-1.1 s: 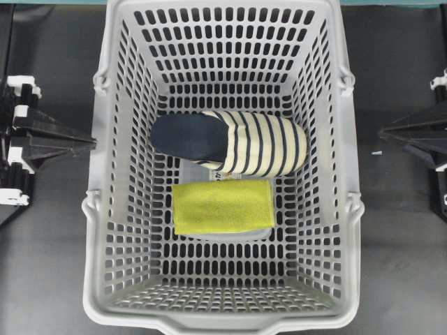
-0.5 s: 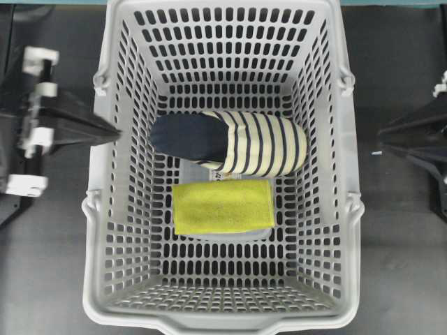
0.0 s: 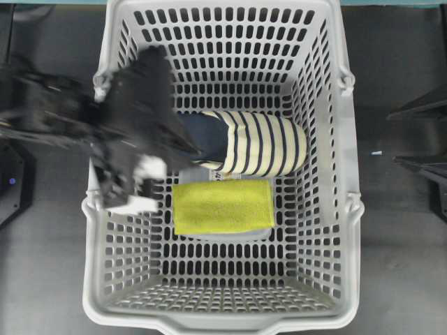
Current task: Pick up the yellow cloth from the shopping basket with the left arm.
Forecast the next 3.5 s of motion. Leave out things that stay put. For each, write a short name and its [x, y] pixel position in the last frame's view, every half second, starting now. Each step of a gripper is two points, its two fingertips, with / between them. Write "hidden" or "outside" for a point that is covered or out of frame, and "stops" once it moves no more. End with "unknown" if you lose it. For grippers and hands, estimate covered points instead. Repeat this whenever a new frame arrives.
yellow cloth: [223, 207] [223, 207] [223, 207] [220, 203] [219, 200] [221, 194] [223, 189] [225, 185]
robot's left gripper: [218, 150]/[217, 174] [250, 173]/[246, 226] [238, 186]/[234, 233] [231, 202]/[229, 215] [241, 188]/[239, 205] [246, 180]/[243, 198] [247, 177]/[245, 195] [247, 176]/[246, 195]
robot's right gripper: [414, 167]/[407, 110] [423, 165]/[416, 108] [422, 167]/[415, 110] [418, 170]/[411, 114] [423, 170]/[416, 114] stops

